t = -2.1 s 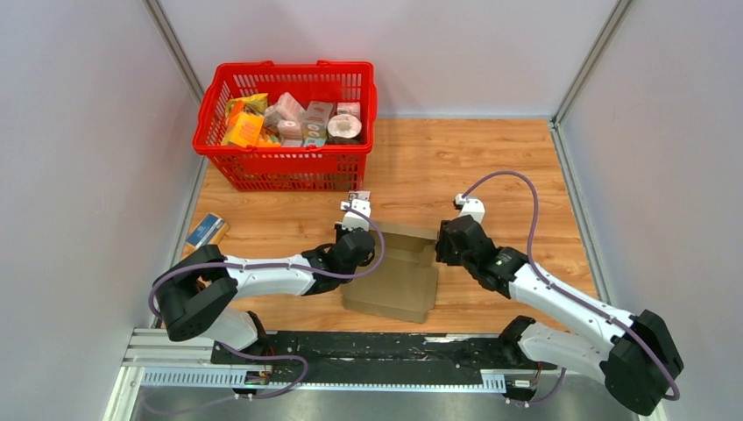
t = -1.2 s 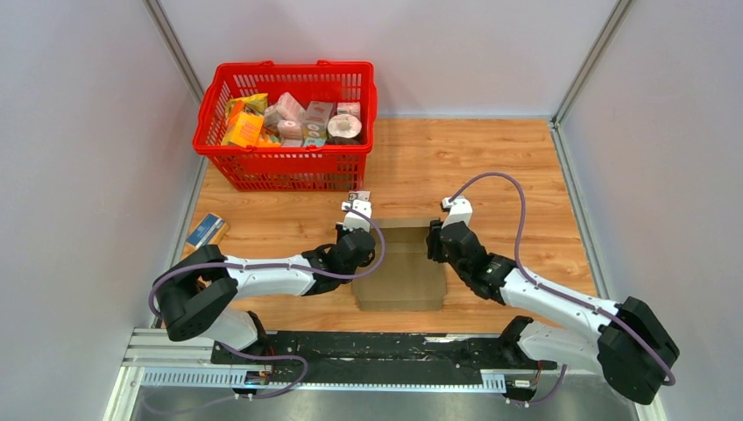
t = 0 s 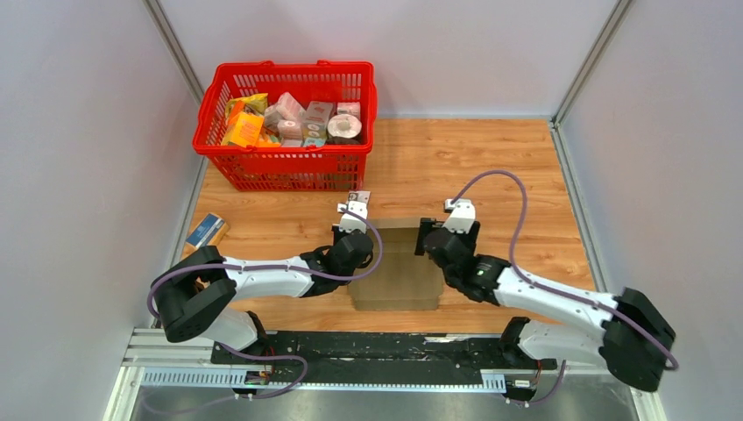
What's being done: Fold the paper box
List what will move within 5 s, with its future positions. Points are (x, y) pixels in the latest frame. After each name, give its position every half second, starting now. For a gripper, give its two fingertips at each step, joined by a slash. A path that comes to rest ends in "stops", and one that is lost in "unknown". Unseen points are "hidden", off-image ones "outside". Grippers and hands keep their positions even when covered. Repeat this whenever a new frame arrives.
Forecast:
robot's left gripper: (356, 234)/(356, 234) (357, 234)/(357, 234) (356, 235)/(356, 235) (350, 234)/(350, 234) (354, 235)/(354, 235) (346, 232)/(367, 236) (345, 258)/(359, 264) (407, 307)/(411, 331) (392, 295)/(392, 295) (393, 289)/(393, 289) (393, 250)/(393, 250)
robot's right gripper: (422, 235)/(454, 237) (436, 250)/(451, 248) (423, 235)/(432, 233) (422, 227)/(423, 227) (417, 241)/(451, 244) (417, 295)/(445, 297) (422, 307)/(431, 309) (428, 301)/(428, 301) (427, 301)/(427, 301) (461, 257)/(487, 265) (449, 257)/(480, 259)

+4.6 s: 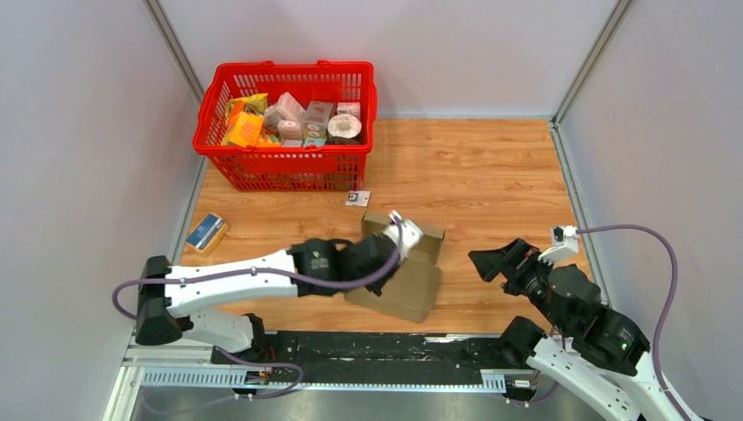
brown cardboard box: (396, 266) (396, 266) (395, 266) (393, 263) (388, 252) (391, 248) (367, 234) (375, 255) (396, 281) (404, 291) (403, 293)
robot's left gripper: (389, 272)/(389, 272) (391, 251)/(396, 255) (347, 293)/(358, 294) (351, 301)/(363, 291) (354, 304)/(364, 290) (373, 290)/(376, 284) (349, 269)/(349, 269) (331, 260)/(331, 260) (370, 238)/(374, 250) (343, 226)/(360, 249) (316, 279)/(337, 287)
robot's right gripper: (471, 254)/(496, 262) (439, 265)/(470, 266) (420, 298)/(437, 299) (416, 317)/(421, 319) (414, 302)/(414, 302) (410, 301)/(410, 302) (415, 273)/(439, 274) (436, 263)/(465, 257) (448, 265)/(477, 262) (421, 279)/(451, 275) (408, 279)/(440, 267)

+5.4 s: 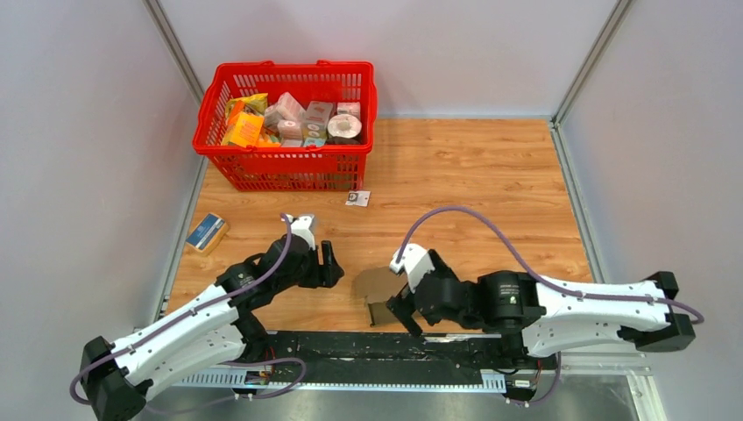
brown cardboard box: (403, 293) (407, 292) (410, 281) (420, 266) (430, 254) (434, 250) (434, 250) (430, 254) (420, 254) (417, 257) (414, 261)
small white packet: (358, 199) (358, 199) (358, 199) hidden hidden hidden hidden (349, 221) (376, 239) (415, 261) (423, 279)
robot's left gripper: (320, 269)/(342, 271) (311, 265)/(329, 264) (315, 253)/(335, 251) (346, 210)/(365, 214) (361, 198)/(375, 206) (361, 201)/(369, 207) (362, 201)/(362, 201) (350, 218)/(350, 218) (370, 238)/(370, 238) (412, 256)/(412, 256) (388, 256)/(397, 256)
robot's right gripper: (400, 313)/(426, 281) (403, 296)/(418, 268) (418, 268)/(420, 266) (442, 254)/(442, 254) (465, 248)/(465, 248) (469, 247)/(469, 247) (468, 247)/(468, 247) (463, 250)/(463, 250) (450, 249)/(450, 249) (440, 249)/(440, 249) (438, 250)/(438, 250)

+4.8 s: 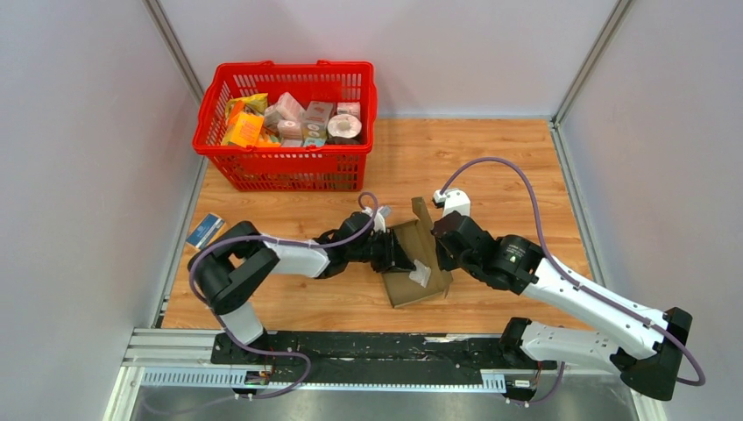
brown cardboard box: (417, 257) (410, 266) (406, 272) (406, 272) (406, 271) (404, 253) (402, 234) (403, 230) (403, 230) (401, 229) (396, 226)
small white packet: (420, 273) (427, 288) hidden hidden (433, 277) (427, 272) hidden hidden hidden hidden hidden
robot's left gripper: (411, 267)/(414, 266) (342, 243)/(354, 244) (333, 229)/(345, 231) (357, 235)/(361, 236) (369, 253)/(372, 253) (347, 263)/(357, 264) (340, 269)/(349, 271) (331, 243)/(345, 246) (397, 223)/(402, 226) (365, 212)/(373, 215) (335, 226)/(343, 228)
robot's right gripper: (439, 249)/(439, 249) (417, 260)/(427, 256) (410, 276)/(443, 268) (453, 301)/(486, 310) (441, 301)/(453, 305) (440, 272)/(463, 279) (436, 285)/(463, 293) (436, 258)/(466, 267) (450, 221)/(466, 233) (439, 227)/(445, 230) (437, 218)/(437, 218)

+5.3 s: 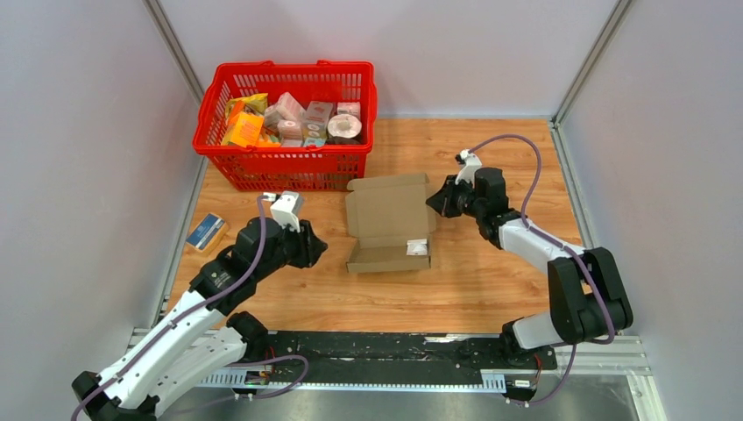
brown cardboard box: (389, 223) (388, 230) (385, 230) (381, 233) (378, 236) (383, 237) (384, 234) (382, 230) (379, 225) (380, 231) (379, 241)
small white packet: (417, 248) (414, 250) (407, 251) (400, 252) (395, 254) (398, 253) (399, 249) (397, 246) (393, 240) (395, 244) (396, 251)
robot's left gripper: (317, 241)/(326, 244) (309, 236)/(327, 238) (332, 211)/(347, 213) (345, 209)/(349, 210) (346, 204)/(346, 204) (346, 210)/(346, 210) (346, 210)/(346, 210) (346, 209)/(346, 209) (338, 192)/(338, 192) (342, 203)/(342, 203) (345, 217)/(345, 217)
robot's right gripper: (429, 200)/(429, 200) (423, 201)/(423, 201) (420, 200)/(420, 200) (419, 201)/(419, 201) (411, 210)/(416, 208) (417, 229)/(430, 225) (417, 222)/(437, 214) (420, 215)/(422, 214) (414, 202)/(414, 202) (417, 213)/(417, 213) (420, 230)/(421, 230)

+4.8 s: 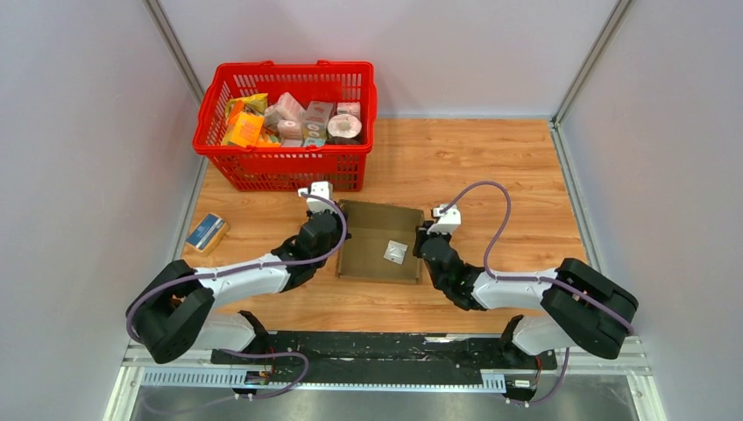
brown cardboard box: (380, 241) (378, 242) (378, 244) (380, 249) (382, 249) (381, 249) (378, 254) (378, 256) (376, 263) (374, 269) (375, 272)
robot's left gripper: (344, 212)/(344, 212) (342, 223)/(342, 223) (340, 224)/(340, 224) (340, 225)/(340, 225) (341, 225)/(341, 225) (341, 225)/(341, 225) (341, 225)/(341, 225) (343, 226)/(343, 226) (338, 237)/(347, 237) (329, 257)/(338, 258) (326, 242)/(336, 243)
robot's right gripper: (419, 226)/(419, 226) (417, 235)/(426, 236) (428, 243)/(459, 247) (423, 204)/(450, 217) (412, 209)/(437, 226) (406, 192)/(430, 203) (399, 216)/(417, 229) (406, 222)/(416, 231) (407, 235)/(415, 242) (406, 242)/(415, 247) (407, 249)/(414, 252)

